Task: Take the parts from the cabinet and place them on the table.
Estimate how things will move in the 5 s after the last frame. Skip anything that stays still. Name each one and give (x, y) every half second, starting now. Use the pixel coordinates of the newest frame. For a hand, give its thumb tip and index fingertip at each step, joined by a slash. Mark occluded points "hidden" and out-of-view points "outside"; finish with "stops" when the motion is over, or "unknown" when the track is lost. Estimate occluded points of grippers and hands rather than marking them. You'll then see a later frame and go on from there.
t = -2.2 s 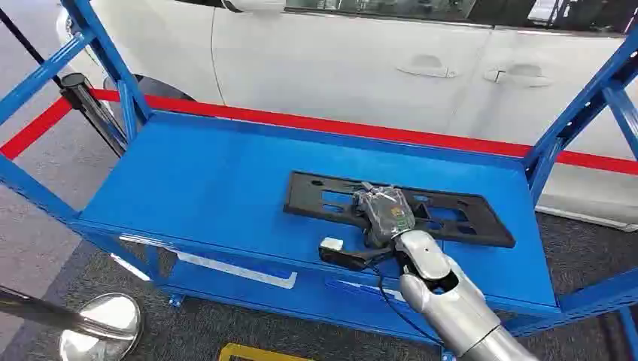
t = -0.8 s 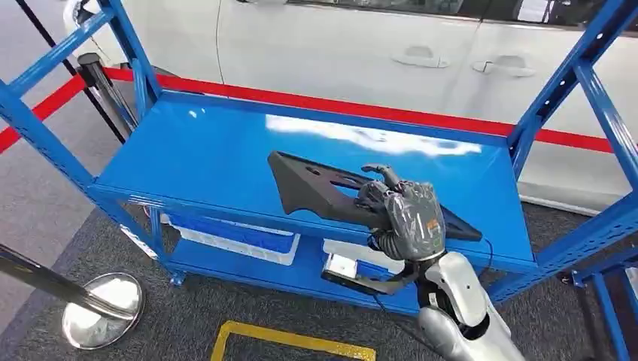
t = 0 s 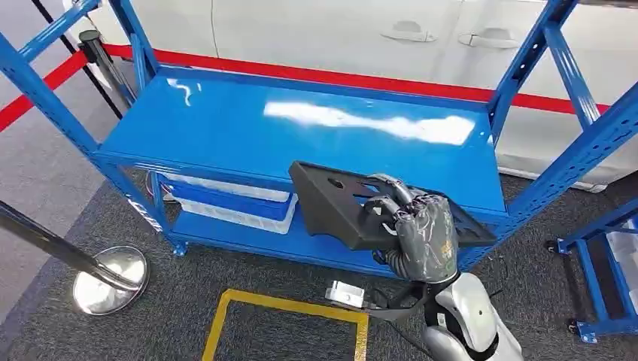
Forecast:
black plastic license plate holder: (387, 209) (377, 219) (376, 221) (375, 220) (375, 219) (373, 217) (374, 215) (373, 215) (374, 212) (374, 209) (375, 196)
right five-fingered robot hand: (380, 229)/(370, 178) (378, 237)/(370, 186) (378, 237)/(371, 186) (378, 235)/(372, 184) (378, 232)/(370, 182) (376, 230)/(367, 182) (376, 227)/(367, 179) (374, 227)/(366, 178) (375, 223)/(366, 174) (375, 219)/(365, 171) (376, 206)/(366, 157)

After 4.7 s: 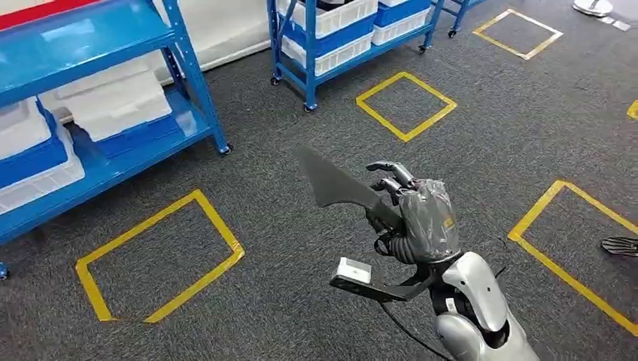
black plastic license plate holder: (375, 206) (376, 189) (382, 174) (384, 172) (386, 172) (398, 167) (429, 146) (492, 122) (550, 103) (579, 115) (573, 135)
right five-fingered robot hand: (377, 216)/(367, 168) (376, 199)/(365, 151) (382, 183)/(373, 135) (384, 182)/(375, 133) (386, 182)/(377, 133) (391, 175)/(382, 123) (413, 154)/(401, 98) (466, 130)/(460, 68) (515, 113)/(514, 44) (547, 122)/(551, 57) (542, 141)/(547, 85)

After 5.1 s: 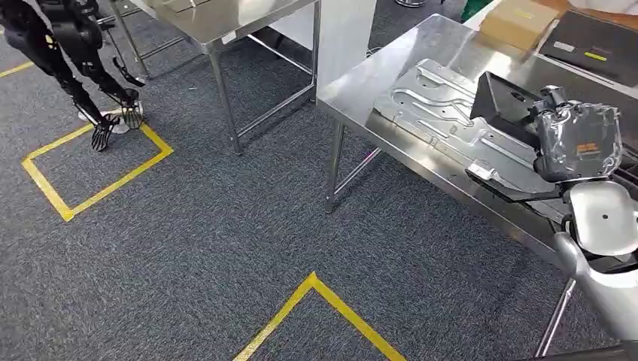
black plastic license plate holder: (570, 140) (527, 160) (500, 173) (499, 167) (499, 164) (498, 166) (497, 170) (488, 182) (490, 190) (491, 197) (491, 204)
right five-fingered robot hand: (538, 145)/(543, 91) (480, 154)/(484, 106) (444, 165)/(444, 121) (438, 160)/(439, 115) (437, 157)/(438, 113) (436, 158)/(436, 113) (430, 162)/(431, 119) (419, 174)/(421, 135) (407, 183)/(418, 137) (395, 193)/(415, 139) (379, 204)/(404, 142)

